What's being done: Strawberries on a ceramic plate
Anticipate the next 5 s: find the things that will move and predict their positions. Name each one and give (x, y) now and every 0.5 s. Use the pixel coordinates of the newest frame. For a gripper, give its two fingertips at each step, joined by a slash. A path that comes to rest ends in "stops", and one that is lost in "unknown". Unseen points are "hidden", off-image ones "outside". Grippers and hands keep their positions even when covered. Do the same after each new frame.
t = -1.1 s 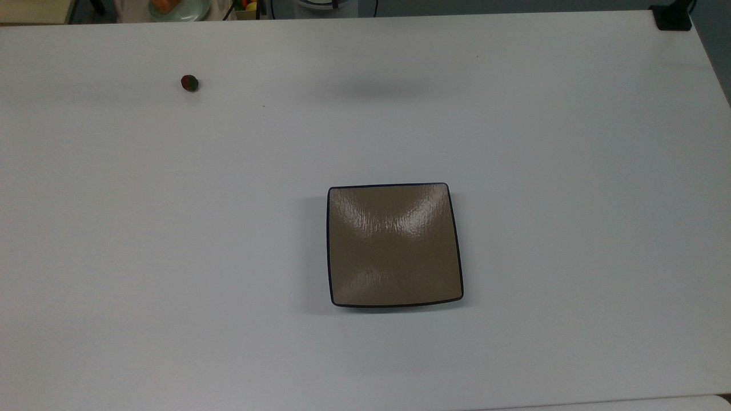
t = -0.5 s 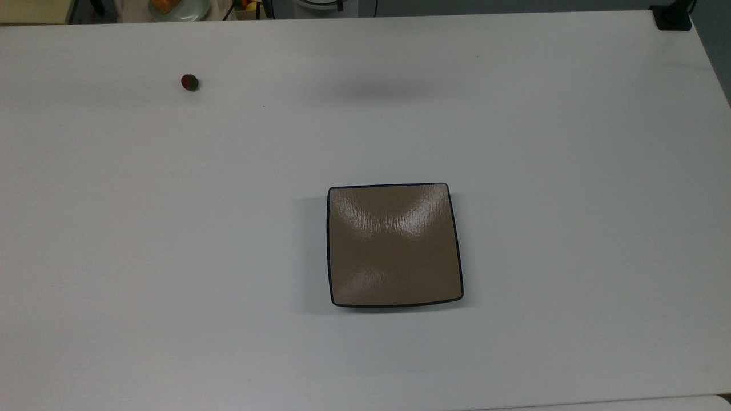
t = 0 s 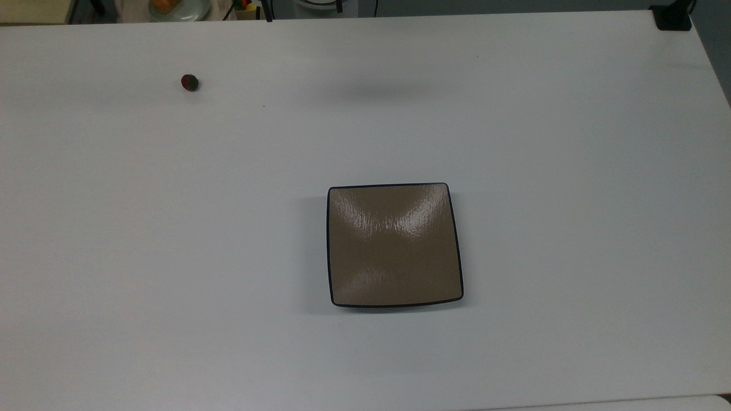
gripper: (270, 15)/(333, 6) (234, 19)/outside (172, 16)/outside (166, 25)/outside (167, 36)/(210, 6) (165, 58)/(206, 30) (165, 78)/(204, 53) (165, 92)/(202, 68) (173, 92)/(199, 74) (181, 88)/(192, 80) (181, 81)/(193, 73)

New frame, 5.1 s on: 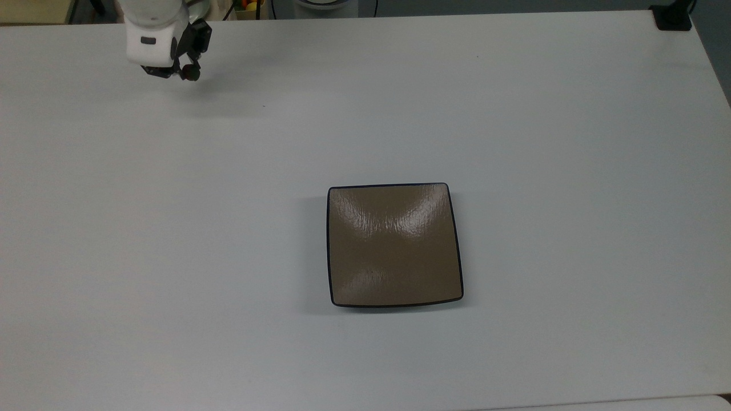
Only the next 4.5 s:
small red strawberry: (191, 72) (217, 77) (262, 102) (324, 166) (360, 211) (381, 240) (389, 251) (394, 239) stops
gripper: (182, 78)/(194, 70) (204, 76)/(218, 68) (249, 103)/(265, 95) (310, 163)/(327, 157) (349, 211)/(367, 207) (373, 241)/(390, 237) (381, 251)/(399, 246) (371, 242)/(424, 227) (324, 131)/(384, 118) outside

